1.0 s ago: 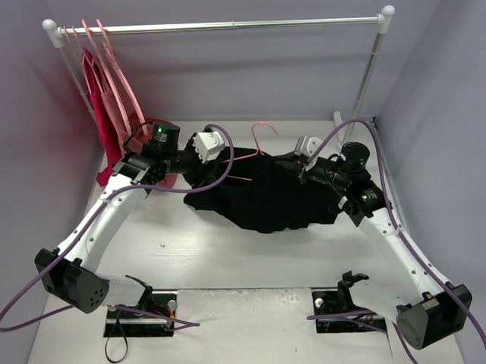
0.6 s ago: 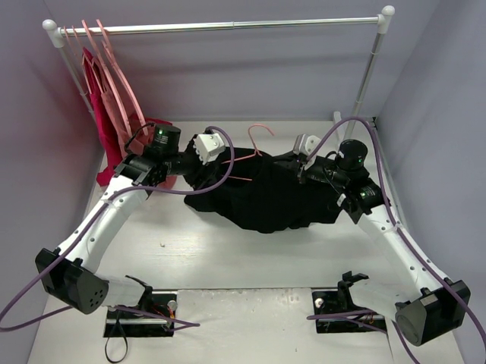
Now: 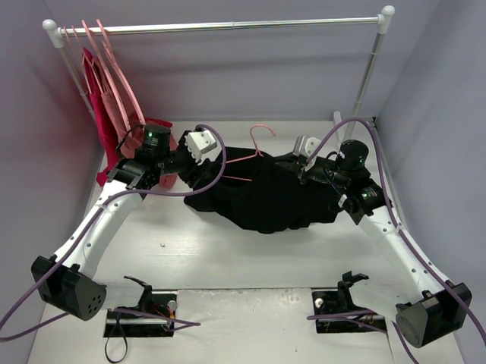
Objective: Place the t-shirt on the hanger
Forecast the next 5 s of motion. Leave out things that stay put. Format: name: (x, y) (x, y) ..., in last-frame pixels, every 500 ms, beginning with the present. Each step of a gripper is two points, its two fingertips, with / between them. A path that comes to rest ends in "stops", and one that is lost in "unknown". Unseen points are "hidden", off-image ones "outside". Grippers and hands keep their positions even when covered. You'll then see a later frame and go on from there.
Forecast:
black t-shirt: (263, 190) (264, 190) (263, 189) (261, 190) (261, 189) (259, 185) (241, 169) (224, 144) (210, 132) (202, 149) (188, 142)
pink plastic hanger: (257, 162) (258, 163) (259, 162) (256, 163) (257, 161) (257, 153) (247, 124) (240, 84) (236, 66) (206, 70) (174, 57)
left gripper: (210, 171)/(213, 164) (217, 172)/(220, 166) (222, 170)/(223, 164) (223, 167)/(224, 161) (225, 163)/(226, 158) (226, 155)/(226, 150) (217, 136)/(216, 131) (208, 101)/(208, 96) (203, 83)/(202, 77) (192, 82)/(188, 78) (174, 74)/(169, 73)
right gripper: (275, 162)/(273, 158) (275, 162)/(274, 158) (275, 161)/(274, 158) (273, 162)/(272, 158) (274, 160)/(272, 156) (276, 154)/(277, 148) (282, 148)/(299, 127) (293, 134)/(320, 108) (299, 127)/(329, 104) (297, 127)/(328, 105) (294, 129)/(324, 107)

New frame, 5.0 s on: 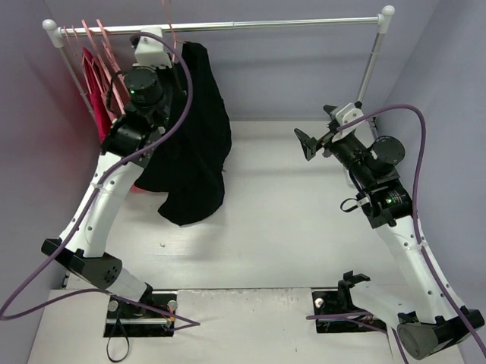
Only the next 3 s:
black t-shirt: (188, 141) (194, 155) (181, 150) stops
pink plastic hanger: (174, 55) (173, 68) (148, 74) (147, 78) (150, 79) stops
left gripper: (174, 73)/(169, 72) (180, 82)/(175, 82) (156, 83)/(151, 83) (170, 76)/(127, 75) (138, 153)/(87, 152) (126, 207)/(76, 208) (130, 217)/(83, 219)
right gripper: (295, 129)/(324, 107) (292, 132)/(320, 111) (288, 136)/(315, 114) (287, 141)/(314, 125) (319, 157)/(353, 152) (335, 179)/(371, 180) (343, 184)/(379, 187)

